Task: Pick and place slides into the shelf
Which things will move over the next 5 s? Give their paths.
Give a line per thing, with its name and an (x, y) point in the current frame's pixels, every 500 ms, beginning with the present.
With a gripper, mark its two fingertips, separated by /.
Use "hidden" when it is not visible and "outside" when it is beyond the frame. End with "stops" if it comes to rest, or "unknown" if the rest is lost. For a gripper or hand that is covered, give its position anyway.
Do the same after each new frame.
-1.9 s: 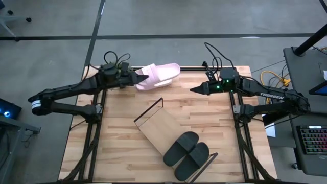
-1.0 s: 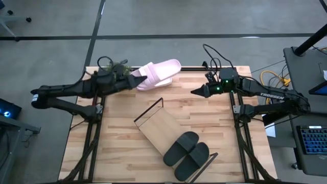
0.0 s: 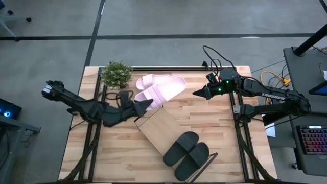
pink slide sandal: (160, 93) (160, 105) (162, 114) (161, 121) (162, 125) (163, 128) (166, 130) (167, 130) (168, 132) stops
robot's left gripper: (152, 100)/(152, 100) (153, 113)/(153, 113) (155, 121)/(155, 121) (155, 127)/(155, 127) (157, 130)/(157, 130) (158, 134)/(158, 134) (160, 134)/(160, 134) (162, 137)/(162, 137) (164, 140)/(164, 140) stops
robot's right gripper: (193, 94)/(193, 94) (193, 93)/(193, 93) (193, 93)/(193, 93) (193, 93)/(193, 93) (193, 92)/(193, 92) (193, 93)/(193, 93) (191, 95)/(191, 95) (192, 105)/(192, 105) (192, 109)/(192, 109) stops

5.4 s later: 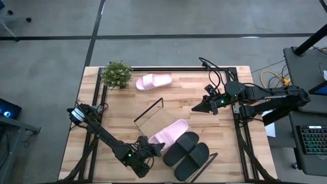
robot's left gripper: (164, 144)/(164, 144) (164, 147)/(164, 147) (164, 148)/(165, 148) (164, 149)/(166, 149) (164, 149)/(166, 150) (164, 148)/(167, 148) (163, 150)/(166, 151) (157, 150)/(160, 151) (156, 143)/(159, 145) (144, 121)/(147, 123) (142, 108)/(146, 108)
robot's right gripper: (192, 110)/(192, 110) (192, 109)/(192, 109) (192, 106)/(192, 106) (190, 107)/(190, 107) (190, 107)/(190, 107) (190, 107)/(190, 107) (190, 107)/(190, 107) (190, 107)/(190, 107) (190, 107)/(190, 107) (187, 111)/(187, 111) (183, 117)/(183, 117)

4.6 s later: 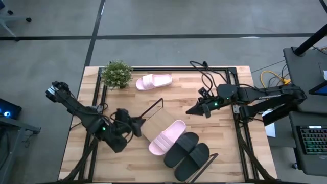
robot's left gripper: (142, 117)/(145, 119) (142, 106)/(146, 106) (137, 96)/(141, 96) (138, 96)/(140, 95) (140, 92)/(142, 91) (140, 86)/(142, 84) (141, 89)/(143, 87) (143, 85)/(145, 84) (142, 85)/(144, 84) (140, 85)/(143, 84) (143, 84)/(145, 82)
robot's right gripper: (186, 112)/(186, 112) (183, 117)/(183, 117) (184, 119)/(184, 119) (184, 121)/(184, 121) (184, 122)/(184, 122) (185, 124)/(185, 124) (184, 122)/(184, 122) (184, 120)/(184, 120) (184, 119)/(184, 119) (182, 110)/(182, 110) (182, 109)/(182, 109)

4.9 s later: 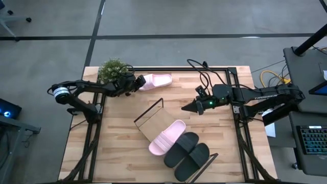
pink slide sandal: (154, 82) (155, 81) (155, 81) (155, 81) (155, 81) (155, 81) (155, 81) (157, 80) (159, 79) (159, 78) (160, 75)
robot's left gripper: (143, 83)/(145, 81) (145, 83)/(147, 81) (144, 84)/(146, 82) (145, 81)/(147, 79) (145, 82)/(147, 80) (143, 84)/(145, 82) (144, 83)/(146, 82) (146, 83)/(149, 82) (151, 80)/(152, 78) (152, 79)/(152, 79) (154, 73)/(154, 73)

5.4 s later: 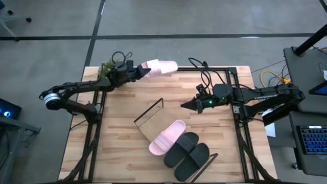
pink slide sandal: (157, 68) (157, 68) (157, 67) (149, 70) (149, 83) (149, 93) (150, 103) (154, 114) (157, 120) (159, 125) (158, 124)
robot's left gripper: (150, 68)/(150, 68) (141, 63)/(141, 63) (143, 68)/(143, 68) (137, 73)/(137, 73) (138, 88)/(138, 88) (139, 102)/(139, 102) (140, 113)/(140, 113) (144, 122)/(144, 122) (147, 131)/(147, 131) (150, 135)/(150, 135) (149, 133)/(149, 133)
robot's right gripper: (181, 106)/(181, 106) (182, 106)/(182, 106) (182, 106)/(182, 106) (182, 105)/(182, 105) (187, 99)/(187, 99) (190, 94)/(190, 94) (190, 94)/(190, 94) (190, 96)/(190, 96) (190, 96)/(190, 96) (190, 100)/(190, 100) (187, 111)/(187, 110)

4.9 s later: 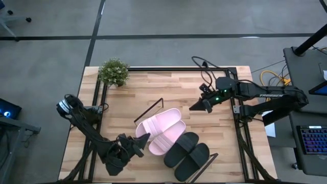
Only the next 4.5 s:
pink slide sandal: (158, 124) (158, 123) (157, 122) (156, 121) (156, 121) (157, 121) (157, 121) (157, 121) (158, 119) (158, 117)
robot's right gripper: (190, 109)/(190, 109) (179, 110)/(179, 109) (179, 110)/(180, 108) (174, 110)/(175, 109) (172, 111)/(172, 111) (172, 111)/(172, 110) (172, 110)/(172, 110) (172, 110)/(172, 110) (172, 109)/(172, 109) (173, 103)/(173, 102)

